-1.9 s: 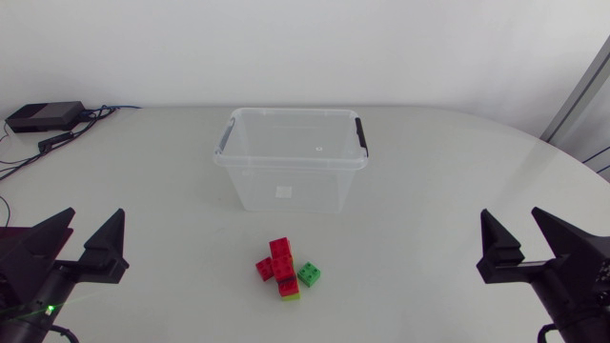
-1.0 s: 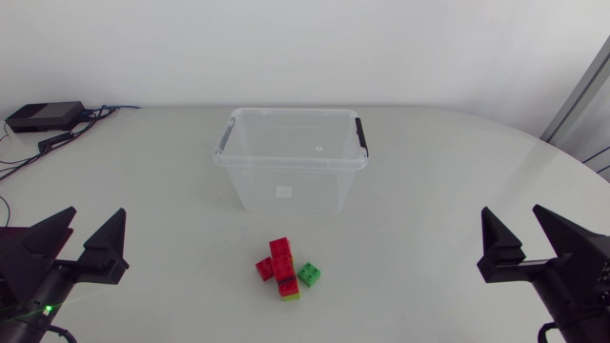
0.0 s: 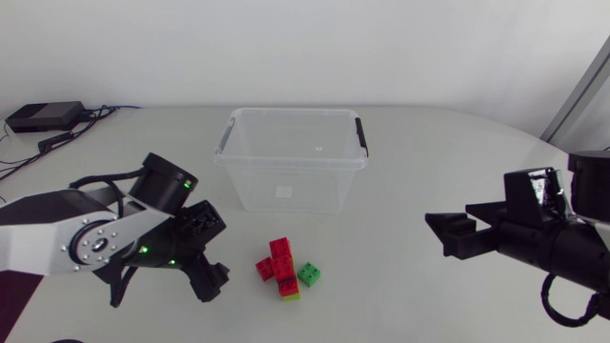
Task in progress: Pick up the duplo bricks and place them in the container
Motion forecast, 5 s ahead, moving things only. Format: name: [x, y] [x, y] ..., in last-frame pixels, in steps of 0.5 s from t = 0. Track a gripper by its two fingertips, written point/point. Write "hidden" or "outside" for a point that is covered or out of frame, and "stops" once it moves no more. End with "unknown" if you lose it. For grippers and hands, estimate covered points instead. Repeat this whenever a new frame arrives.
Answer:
red duplo brick: [283, 268] [303, 276] [388, 309] [411, 323] [435, 336] [425, 296] [406, 241] [383, 184] [346, 140] [335, 185] [332, 203]
red duplo brick: [266, 269] [266, 269] [266, 269] [266, 269] [266, 269] hidden hidden hidden [252, 247] [253, 167] [256, 123]
red duplo brick: [280, 249] [278, 247] [266, 238] [262, 232] [258, 226] hidden hidden hidden hidden [257, 225] [257, 225]
translucent blue duplo brick: hidden hidden [332, 312] [336, 316] [340, 320] stops
robot's left gripper: [207, 242]/[227, 278] [261, 238]/[276, 277] [240, 204]/[260, 239] [227, 232]/[242, 271] [235, 249]/[247, 290] [242, 251]/[254, 289] [257, 254]/[269, 291] [266, 262]/[273, 281] [244, 250]/[250, 264] [246, 168]/[255, 181] [257, 123]/[269, 131]
robot's right gripper: [421, 222]/[463, 213] [391, 267]/[420, 238] [375, 268]/[401, 236] [409, 334]/[421, 287] outside/[439, 317] outside/[445, 340] [421, 299]/[422, 280] [377, 199]/[383, 184] [337, 143]/[346, 132] [318, 155]/[338, 132] [342, 192]/[365, 158]

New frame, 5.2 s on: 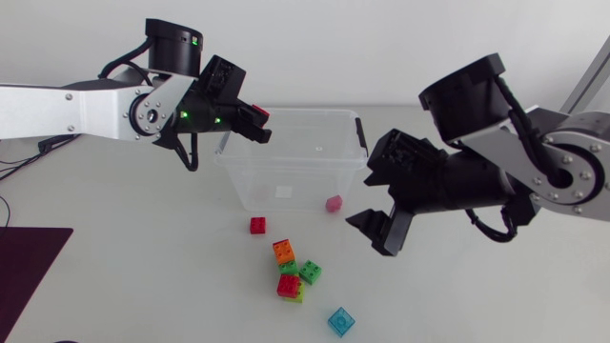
red duplo brick: [258, 115] [281, 186] [282, 187] [282, 187] [282, 187] [282, 187] [282, 187] [282, 187] [282, 187] [282, 187] [268, 185]
red duplo brick: [257, 225] [257, 225] [257, 225] [257, 225] [257, 225] [257, 225] [257, 225] hidden [239, 188] [251, 133] [287, 163]
red duplo brick: [288, 286] [288, 286] [288, 286] [288, 286] [288, 286] [288, 286] [288, 286] [271, 294] [246, 307] stops
translucent blue duplo brick: [341, 321] [341, 321] [341, 321] [342, 314] [342, 303] [354, 243] [355, 226] [348, 177] [328, 151] [310, 185] [307, 194]
robot's left gripper: [256, 116]/[269, 123] [248, 112]/[274, 127] [206, 132]/[234, 160] [194, 169]/[218, 205] [222, 214]/[237, 251] [244, 223]/[263, 250] [245, 223]/[269, 239] [243, 232]/[255, 239] [215, 199]/[227, 208] [238, 125]/[252, 133] [253, 132]/[271, 142]
robot's right gripper: [346, 228]/[366, 188] [337, 307]/[348, 260] [331, 335]/[348, 291] [344, 338]/[355, 311] [350, 324]/[357, 306] [357, 269]/[366, 251] [358, 266]/[368, 248] [352, 207]/[364, 192] [319, 160]/[331, 150] [310, 156]/[340, 134] [346, 218]/[376, 182]

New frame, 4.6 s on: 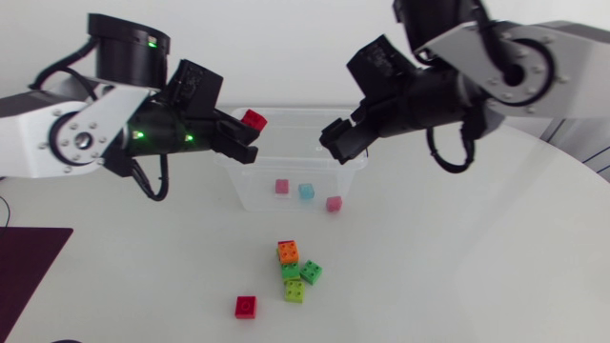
red duplo brick: [282, 187] [265, 184] [262, 184] [264, 184] [266, 184] [266, 184] [266, 184] [266, 184] [266, 184] [261, 188] [253, 195]
red duplo brick: [254, 122] [296, 173] [305, 182] stops
red duplo brick: [246, 307] [246, 307] [246, 307] [246, 307] [246, 307] [246, 275] [245, 235] [245, 196] [254, 136] [272, 140] [289, 178]
orange duplo brick: [288, 252] [288, 252] [288, 252] [288, 252] [288, 252] [296, 219] [306, 176] [315, 134] [323, 180] [330, 196] [330, 196]
robot's left gripper: [245, 130]/[259, 138] [251, 132]/[274, 145] [193, 162]/[214, 198] [221, 259]/[222, 311] [234, 282]/[231, 332] [245, 296]/[241, 332] [249, 308]/[248, 326] [240, 211]/[244, 228] [250, 119]/[261, 128] [256, 114]/[274, 127] [229, 130]/[253, 165]
robot's right gripper: [318, 149]/[351, 124] [341, 242]/[369, 202] [311, 288]/[321, 240] [296, 271]/[299, 226] [293, 273]/[292, 232] [291, 265]/[291, 251] [306, 202]/[309, 187] [317, 129]/[325, 119] [317, 136]/[341, 110] [324, 214]/[346, 174] [320, 276]/[334, 231]

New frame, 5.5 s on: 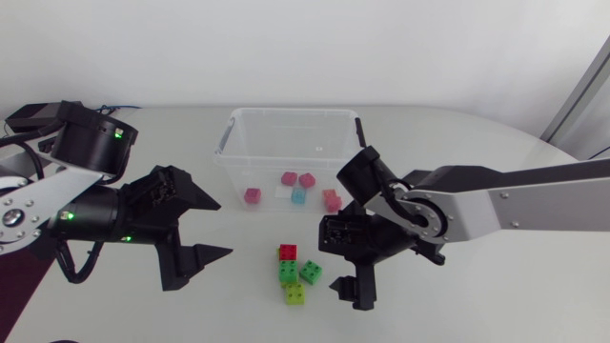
red duplo brick: [288, 252] [288, 252] [288, 252] [288, 252] [288, 252] [288, 256] [288, 261] [289, 266] [287, 267] [289, 274] [292, 282]
green duplo brick: [311, 272] [311, 272] [311, 279] [328, 273] [325, 148] [321, 137] [319, 160] [316, 183] stops
green duplo brick: [288, 272] [288, 272] [288, 272] [288, 272] [288, 272] [298, 275] [310, 278] [323, 282] [343, 286] [352, 288] [352, 288]
lime duplo brick: [290, 277] [290, 277] [290, 277] [290, 277] [290, 277] [293, 278] [297, 278] [301, 278] [303, 279] [308, 285] [313, 289]
robot's left gripper: [220, 211]/[231, 259] [208, 235]/[215, 287] [190, 238]/[198, 290] [212, 234]/[218, 285] [240, 238]/[246, 286] [257, 243]/[264, 287] [284, 233]/[291, 275] [284, 227]/[291, 268] [278, 223]/[286, 261] [276, 236]/[283, 274] [283, 236]/[290, 275]
robot's right gripper: [333, 294]/[334, 250] [326, 300]/[320, 259] [318, 303]/[309, 269] [333, 298]/[327, 277] [329, 157]/[333, 137] [311, 135]/[328, 110] [346, 151]/[368, 118] [354, 185]/[375, 150] [362, 205]/[381, 167] [360, 246]/[373, 201] [360, 290]/[366, 240]

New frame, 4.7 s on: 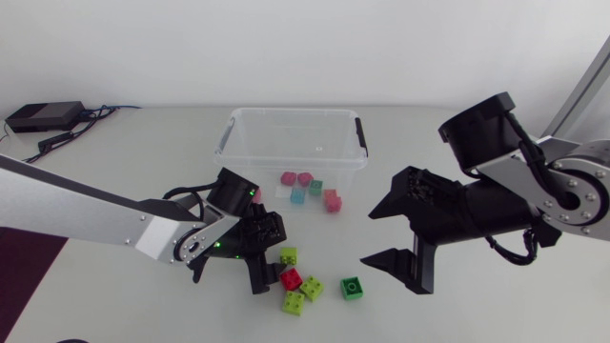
red duplo brick: [291, 278] [293, 285] [293, 285] [293, 285] [293, 285] [293, 285] [293, 284] [293, 280] [288, 275] [267, 264] [268, 263]
green duplo brick: [352, 288] [352, 288] [352, 288] [349, 266] [341, 212] [333, 157] [328, 135] [327, 160] [326, 180] stops
lime duplo brick: [288, 255] [288, 255] [278, 244] [271, 230] [269, 210] [267, 191] [266, 179] stops
robot's left gripper: [276, 235]/[284, 273] [287, 243]/[292, 280] [290, 260]/[291, 272] [267, 228]/[269, 239] [268, 137]/[274, 144] [242, 122]/[267, 143] [266, 213]/[279, 255] [284, 246]/[293, 289] [277, 234]/[287, 273] [262, 236]/[275, 275] [259, 246]/[277, 276]
robot's right gripper: [361, 270]/[370, 222] [361, 302]/[366, 253] [362, 317]/[360, 270] [351, 309]/[348, 282] [356, 281]/[355, 264] [340, 180]/[345, 166] [315, 124]/[323, 114] [308, 114]/[330, 90] [330, 151]/[359, 114] [336, 241]/[356, 198] [337, 261]/[355, 217]

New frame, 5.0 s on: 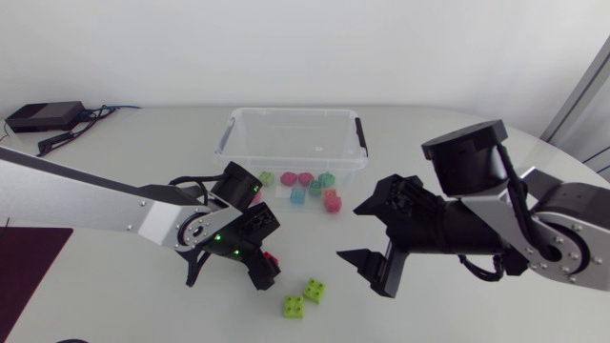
red duplo brick: [253, 195] hidden hidden [253, 195] [253, 195] [253, 195] [263, 192] [267, 191] hidden hidden [267, 191]
red duplo brick: [268, 263] hidden [260, 239] [254, 205] [257, 183] [259, 175] [281, 186] [288, 191] stops
translucent blue duplo brick: [297, 195] [297, 195] [297, 195] [297, 195] hidden [297, 195] [310, 199] [315, 200] stops
lime duplo brick: [315, 291] [315, 291] [315, 291] [315, 291] [317, 287] [328, 267] [338, 194] [327, 136] [318, 147] [315, 176] [315, 176]
robot's left gripper: [259, 246]/[277, 276] [258, 253]/[270, 268] [256, 234]/[264, 246] [251, 198]/[260, 210] [252, 179]/[262, 190] [257, 138]/[268, 146] [240, 129]/[270, 158] [264, 230]/[274, 280] [283, 280]/[284, 331] [289, 290]/[288, 333] [294, 304]/[293, 325]
robot's right gripper: [337, 261]/[355, 217] [333, 275]/[350, 230] [331, 312]/[344, 268] [321, 314]/[335, 273] [314, 305]/[323, 279] [327, 290]/[333, 275] [338, 216]/[347, 203] [324, 136]/[335, 126] [307, 136]/[334, 115] [341, 148]/[375, 121] [376, 178]/[409, 150]

